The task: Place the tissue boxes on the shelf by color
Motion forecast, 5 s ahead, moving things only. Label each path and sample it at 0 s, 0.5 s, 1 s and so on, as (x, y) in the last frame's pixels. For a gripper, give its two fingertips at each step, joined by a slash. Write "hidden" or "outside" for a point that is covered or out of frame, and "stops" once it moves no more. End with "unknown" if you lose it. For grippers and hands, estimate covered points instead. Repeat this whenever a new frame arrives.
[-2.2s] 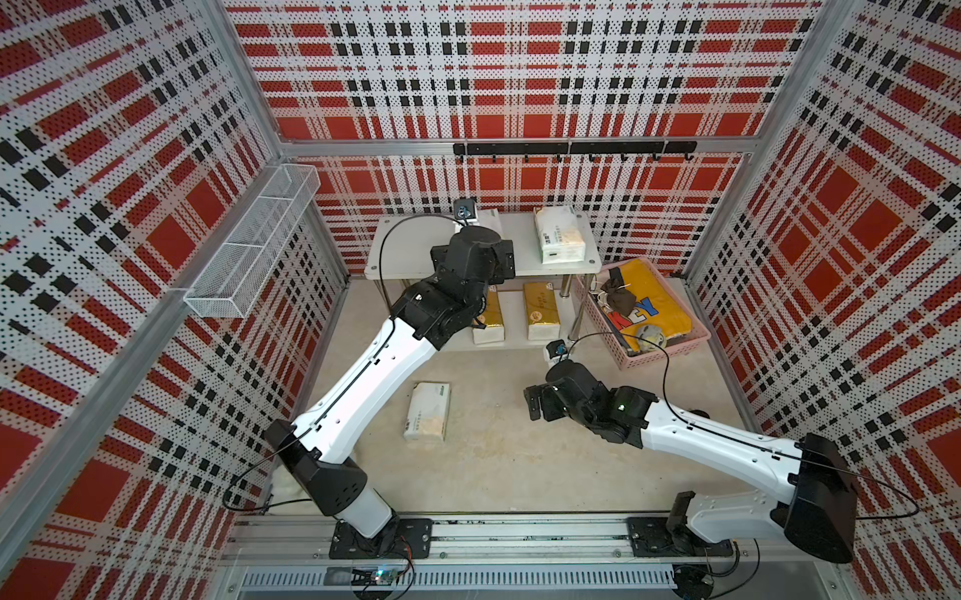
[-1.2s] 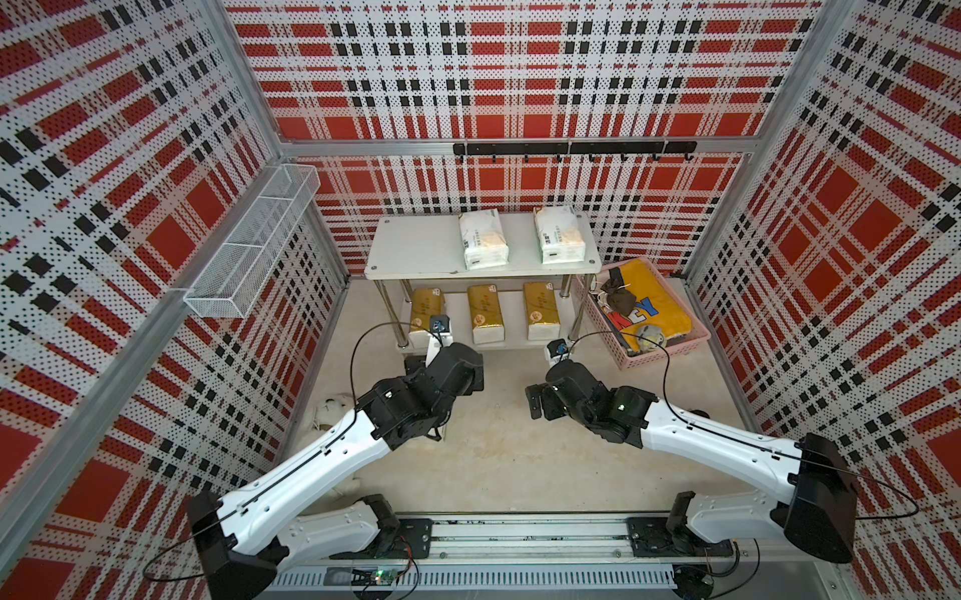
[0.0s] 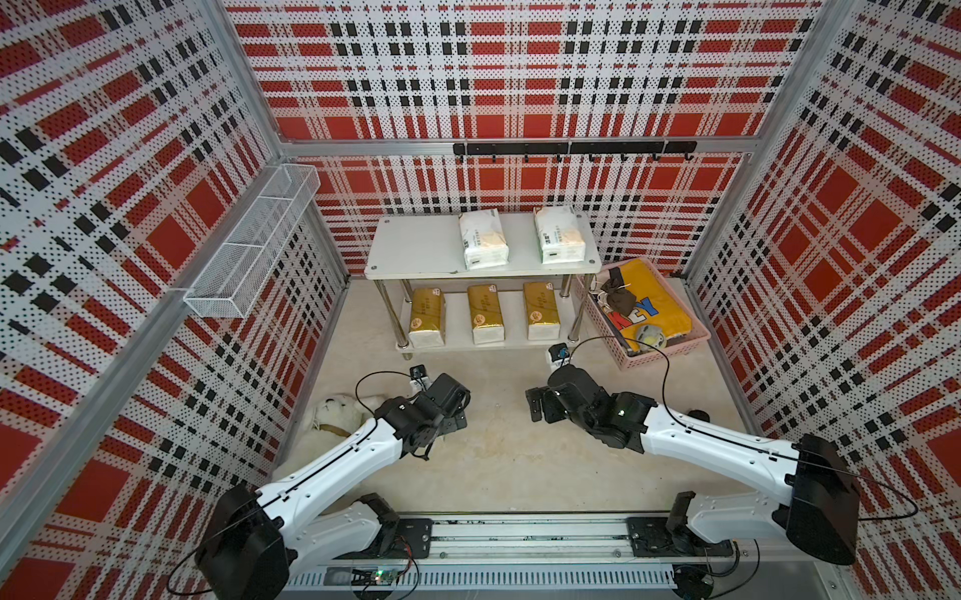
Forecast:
white tissue pack with green trim: (428, 411) (429, 411) (432, 411) (437, 411) hidden hidden (440, 405) (441, 403) (443, 399) (447, 391) (447, 365)
robot's left gripper: (414, 423)/(454, 411) (391, 427)/(428, 406) (405, 427)/(440, 407) (420, 428)/(458, 416) (421, 425)/(460, 417) (422, 427)/(460, 417) (423, 430)/(460, 419) (424, 430)/(458, 420) (426, 433)/(458, 425) (437, 418)/(468, 413) (435, 391)/(469, 388)

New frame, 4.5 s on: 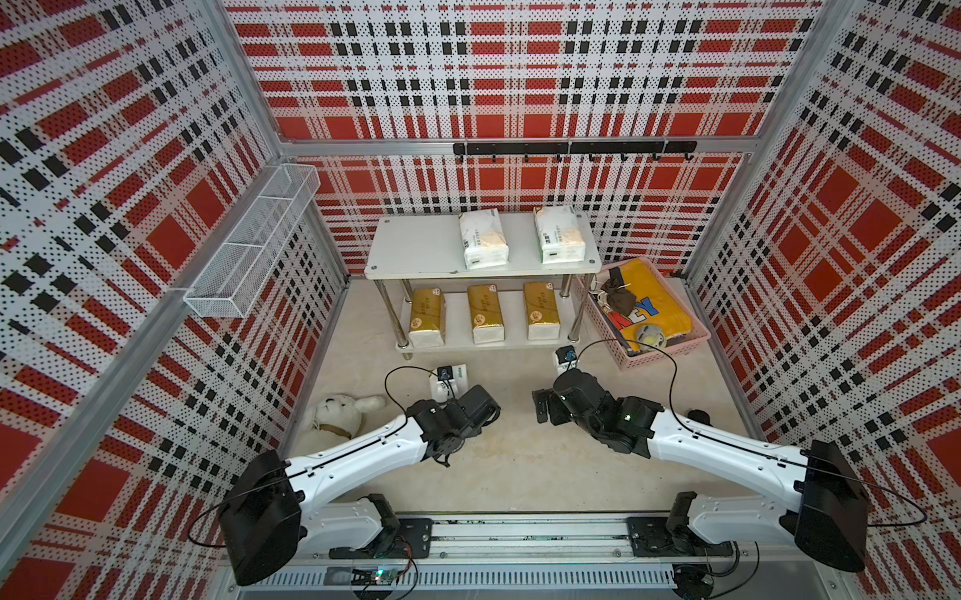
white tissue pack with green trim: (447, 391) (447, 365) (432, 334) (406, 301) (390, 274) (393, 258) (395, 244) (401, 234) stops
robot's left gripper: (437, 418)/(468, 413) (435, 391)/(469, 388) (416, 369)/(455, 366) (387, 341)/(428, 336) (372, 311)/(413, 307) (370, 296)/(409, 293) (377, 278)/(416, 277) (384, 264)/(421, 263) (392, 256)/(427, 254) stops

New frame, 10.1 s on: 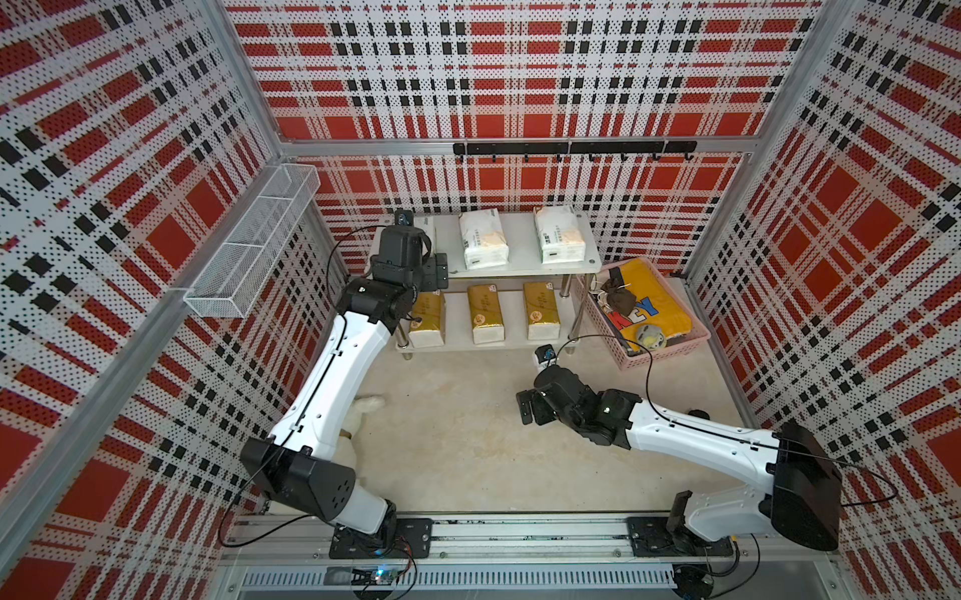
robot's left gripper: (394, 264)/(439, 263) (385, 268)/(432, 266) (383, 261)/(431, 259) (380, 246)/(428, 239) (339, 267)/(385, 253) (362, 290)/(404, 282) (368, 283)/(409, 276) (368, 278)/(407, 271) (372, 275)/(410, 269) (370, 287)/(410, 280) (435, 306)/(475, 304)

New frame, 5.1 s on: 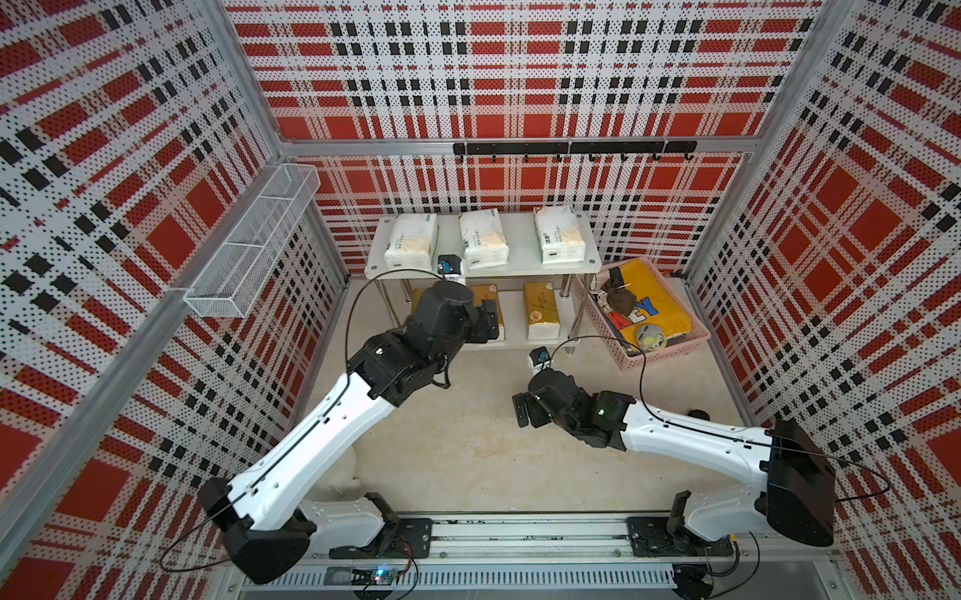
robot's left gripper: (455, 304)/(495, 303) (486, 277)/(520, 273) (458, 265)/(490, 257) (473, 271)/(503, 264) (469, 263)/(499, 255) (459, 257)/(487, 247) (465, 256)/(492, 246) (488, 258)/(514, 250) (495, 254)/(521, 246) (496, 254)/(524, 246) (473, 339)/(507, 337)
robot's right gripper: (513, 400)/(550, 386) (513, 399)/(550, 385) (514, 400)/(551, 386) (515, 401)/(551, 387) (516, 402)/(553, 388) (516, 402)/(553, 388) (517, 403)/(554, 389) (517, 402)/(554, 389) (518, 402)/(555, 388) (521, 399)/(558, 385) (557, 365)/(596, 357)

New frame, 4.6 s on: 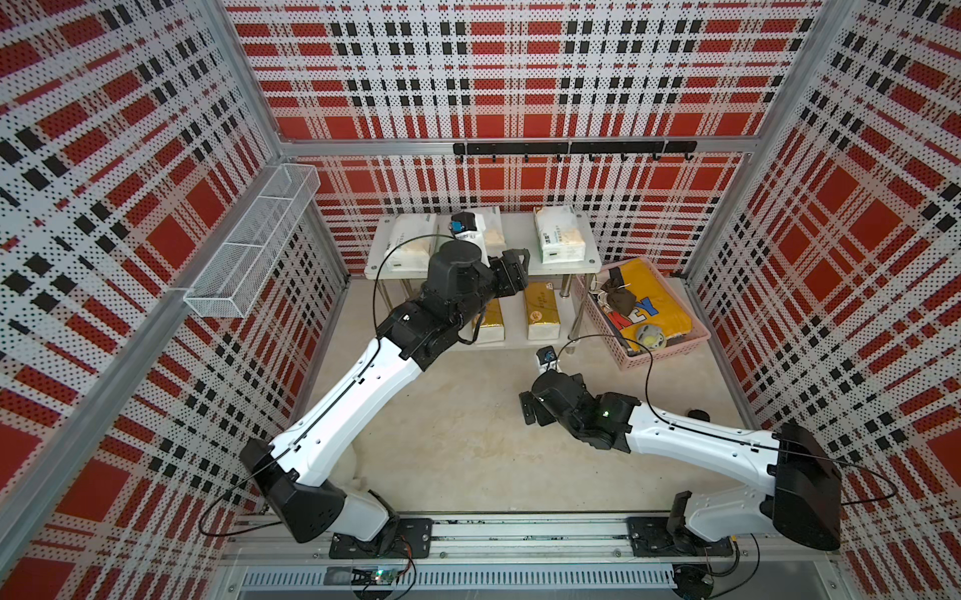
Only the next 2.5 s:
robot's left gripper: (499, 262)/(529, 255) (461, 350)/(493, 348) (408, 364)/(443, 354) (373, 370)/(411, 359) (359, 372)/(392, 360) (368, 357)/(400, 350)
robot's right gripper: (523, 396)/(561, 382) (567, 360)/(606, 354) (610, 349)/(650, 351) (639, 342)/(678, 349) (635, 347)/(673, 351) (627, 349)/(665, 350)

